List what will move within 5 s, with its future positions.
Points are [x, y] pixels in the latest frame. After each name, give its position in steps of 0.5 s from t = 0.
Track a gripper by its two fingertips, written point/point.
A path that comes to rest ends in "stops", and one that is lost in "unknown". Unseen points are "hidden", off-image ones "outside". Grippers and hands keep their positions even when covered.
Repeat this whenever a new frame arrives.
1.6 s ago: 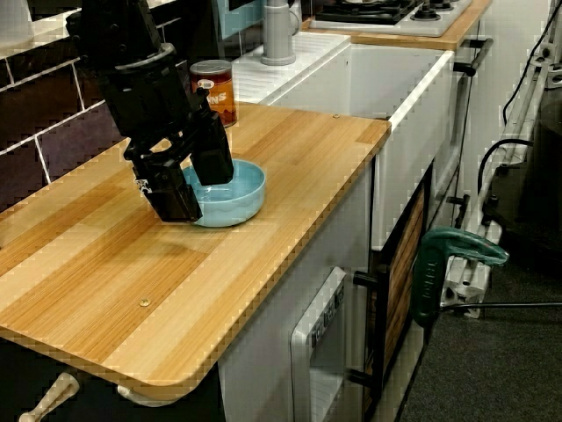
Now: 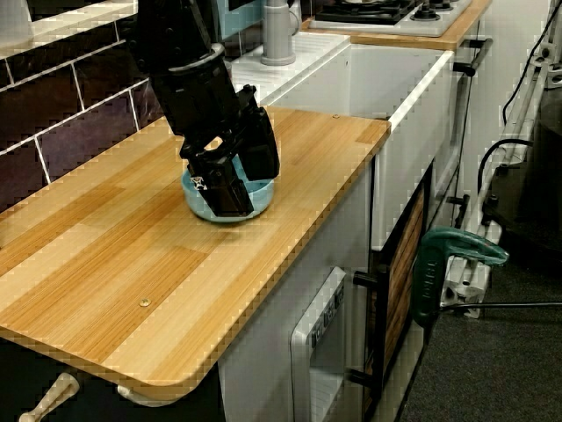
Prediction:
light blue bowl: [228, 188] [237, 182] [241, 178] [241, 178] [241, 178] [241, 178] [244, 171] [247, 164] [254, 157] [267, 152] [279, 147]
black robot gripper: [236, 213]/[263, 177] [251, 178]/[278, 144] [267, 157]/[294, 125] [286, 157]/[312, 128] [289, 155]/[314, 128] [267, 151]/[294, 124] [263, 154]/[288, 129] [263, 158]/[286, 137] [266, 155]/[288, 134] [273, 139]/[295, 116] [281, 124]/[303, 99]

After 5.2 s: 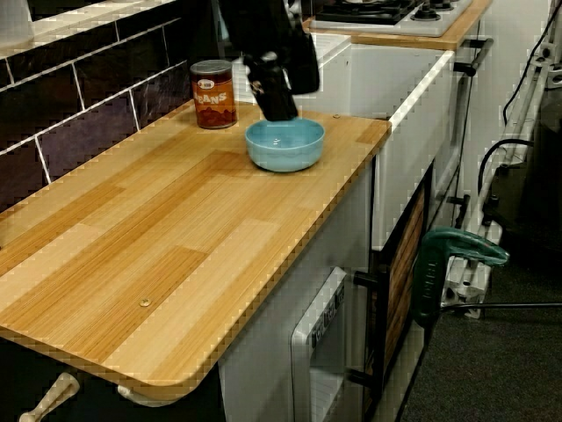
light blue bowl: [284, 145] [284, 145] [284, 145] [284, 145] [284, 145] [277, 149] [266, 154] [261, 156] stops
black robot gripper: [284, 118]/[306, 91] [277, 133]/[298, 106] [269, 149]/[290, 120] [262, 164]/[283, 134] [258, 181]/[279, 149] [241, 189]/[263, 155] [215, 191]/[240, 155] [188, 186]/[215, 148] [166, 186]/[195, 144] [165, 194]/[193, 151] [171, 200]/[198, 156]

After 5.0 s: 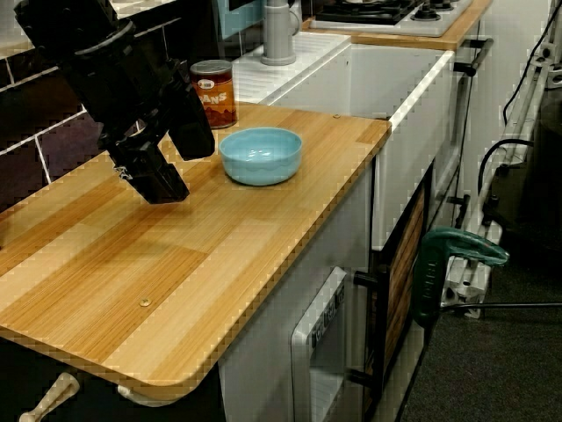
black robot gripper: [171, 200]/[198, 156] [175, 201]/[201, 158] [176, 201]/[202, 157] [175, 199]/[202, 155] [170, 189]/[197, 146] [165, 180]/[192, 137] [188, 170]/[216, 131] [218, 159]/[246, 125] [245, 154]/[273, 125] [268, 152]/[295, 126] [275, 153]/[301, 129]

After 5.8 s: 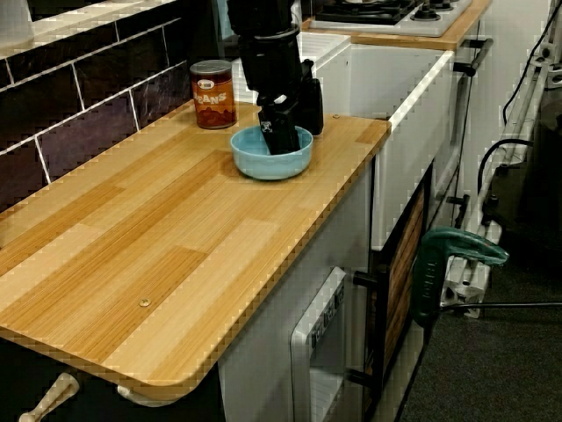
light blue bowl: [271, 152] [287, 146] [303, 140] [309, 138] [309, 138] [309, 138] [309, 138] [309, 138] [303, 140] [295, 142] [266, 153]
black robot gripper: [286, 154]/[309, 134] [299, 143]/[320, 121] [311, 131]/[332, 109] [312, 128]/[333, 105] [305, 131]/[327, 106] [297, 134]/[321, 108] [293, 143]/[316, 117] [290, 154]/[312, 127] [281, 169]/[303, 138] [271, 186]/[294, 148] [226, 193]/[254, 156]

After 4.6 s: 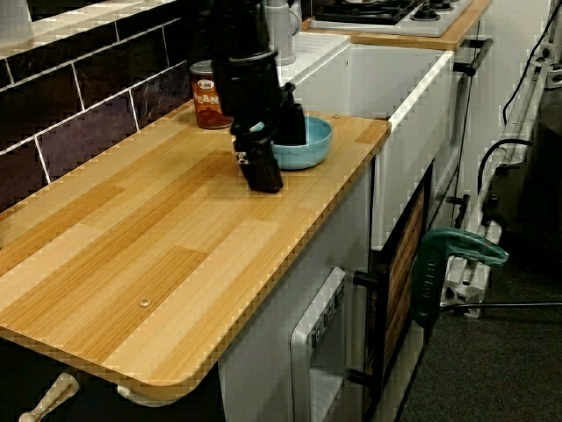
light blue bowl: [293, 142] [260, 155] [226, 168] [212, 173] [212, 173] [212, 173] [218, 168] [228, 160] [250, 149] [260, 145] [261, 144]
black robot gripper: [269, 189]/[292, 150] [216, 194]/[244, 157] [163, 199]/[197, 164] [144, 211]/[182, 175] [149, 226]/[189, 189] [154, 242]/[197, 202] [152, 230]/[193, 193] [157, 211]/[193, 178] [188, 192]/[223, 161] [213, 177]/[245, 148] [232, 165]/[261, 137]

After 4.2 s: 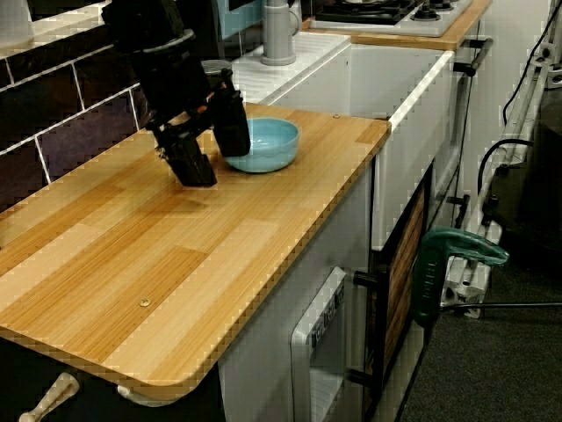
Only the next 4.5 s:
light blue bowl: [259, 145] [260, 145] [261, 144] [266, 140] [277, 134] [288, 129] [299, 123] [314, 111] hidden hidden
black robot gripper: [201, 184]/[235, 155] [220, 172]/[251, 144] [240, 160]/[268, 133] [251, 155]/[277, 129] [265, 151]/[290, 126] [281, 147]/[306, 122] [298, 143]/[321, 119] [312, 132]/[335, 108] [327, 118]/[350, 97] [342, 105]/[366, 87]

